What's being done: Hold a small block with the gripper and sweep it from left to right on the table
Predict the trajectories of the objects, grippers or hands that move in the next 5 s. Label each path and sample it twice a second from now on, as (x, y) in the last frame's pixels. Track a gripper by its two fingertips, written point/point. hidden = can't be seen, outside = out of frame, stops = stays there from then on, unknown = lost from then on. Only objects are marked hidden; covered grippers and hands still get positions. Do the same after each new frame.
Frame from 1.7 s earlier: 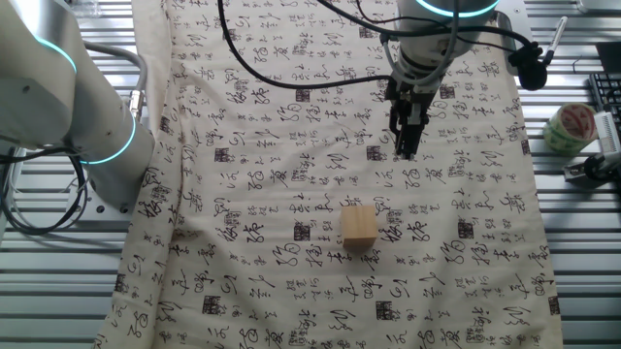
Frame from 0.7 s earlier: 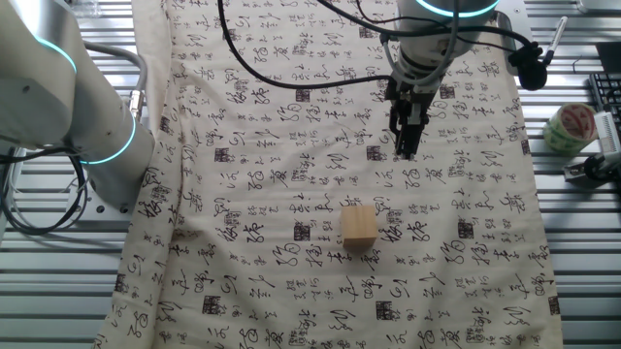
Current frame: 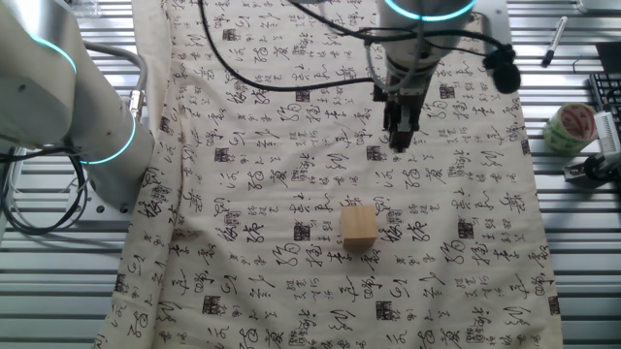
gripper: (397, 108)/(399, 150) (399, 123)/(399, 138) (397, 130)/(398, 131) (396, 131)/(396, 131) (391, 141)/(391, 141) (388, 151)/(388, 151) (386, 152)/(387, 161) (382, 153)/(385, 175) (377, 156)/(382, 187) (371, 158)/(378, 201) (367, 163)/(374, 206)

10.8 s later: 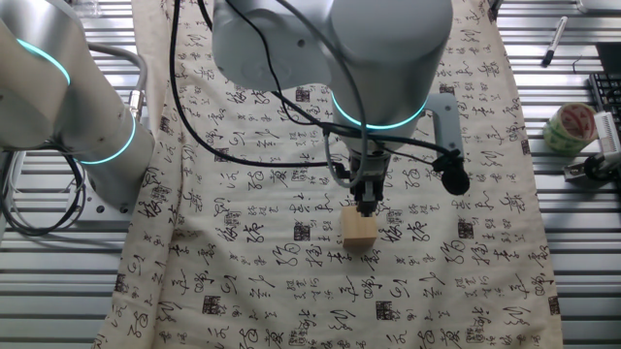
gripper: (364, 174)/(365, 205) (364, 173)/(365, 205) (365, 173)/(365, 205) (365, 176)/(364, 203) (365, 178)/(364, 201) (365, 172)/(365, 213) (365, 180)/(366, 222) (369, 184)/(370, 227) (372, 189)/(374, 232) (373, 191)/(375, 233) (373, 197)/(374, 229)

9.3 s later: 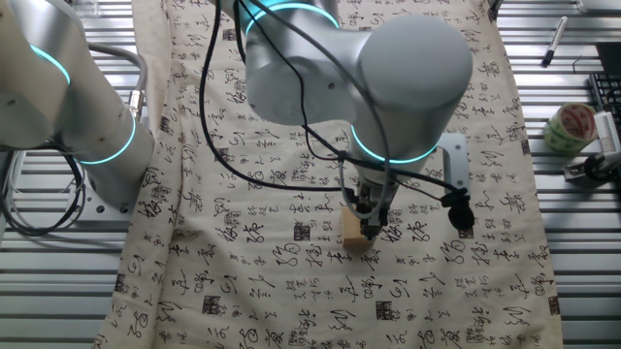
gripper: (370, 198)/(369, 229) (369, 198)/(368, 229) (369, 199)/(368, 230) (366, 204)/(365, 235) (365, 204)/(365, 236) (364, 204)/(366, 236) (363, 205)/(365, 237) (363, 205)/(366, 237) (362, 201)/(366, 243) stops

